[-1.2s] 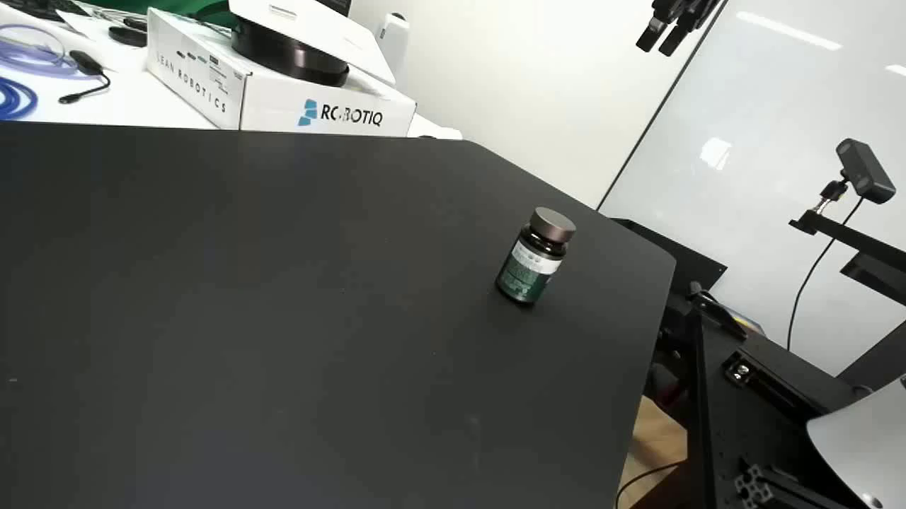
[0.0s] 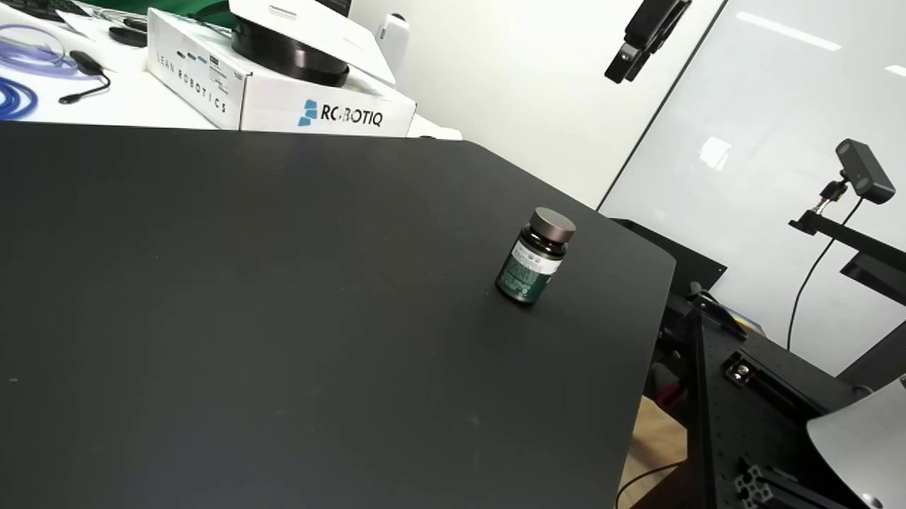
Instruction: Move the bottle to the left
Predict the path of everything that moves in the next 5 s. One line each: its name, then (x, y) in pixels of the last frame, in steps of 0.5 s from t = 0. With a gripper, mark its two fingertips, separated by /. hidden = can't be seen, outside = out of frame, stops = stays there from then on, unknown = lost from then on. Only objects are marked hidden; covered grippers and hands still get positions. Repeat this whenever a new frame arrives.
dark bottle with green and white label: (535, 256) (535, 256) (535, 256) (535, 256) (535, 256) (535, 255) (526, 245) (518, 213) (515, 200) (488, 193) (408, 171)
black robot gripper: (612, 78)/(627, 78) (612, 154)/(613, 139) (612, 213)/(602, 185) (600, 216)/(592, 188) (578, 227)/(573, 200) (559, 234)/(554, 215) (550, 224)/(546, 204) (544, 189)/(539, 171) (542, 175)/(537, 158) (513, 167)/(508, 151) (425, 143)/(424, 128)

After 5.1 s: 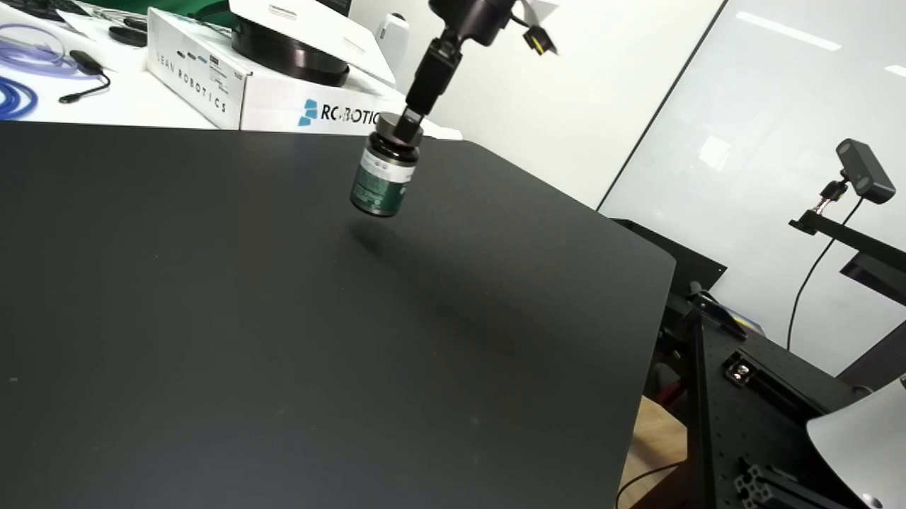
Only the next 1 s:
dark bottle with green and white label: (386, 165) (298, 160) (264, 169)
black robot gripper: (402, 137)/(402, 122) (309, 131)/(313, 111) (272, 140)/(277, 118)

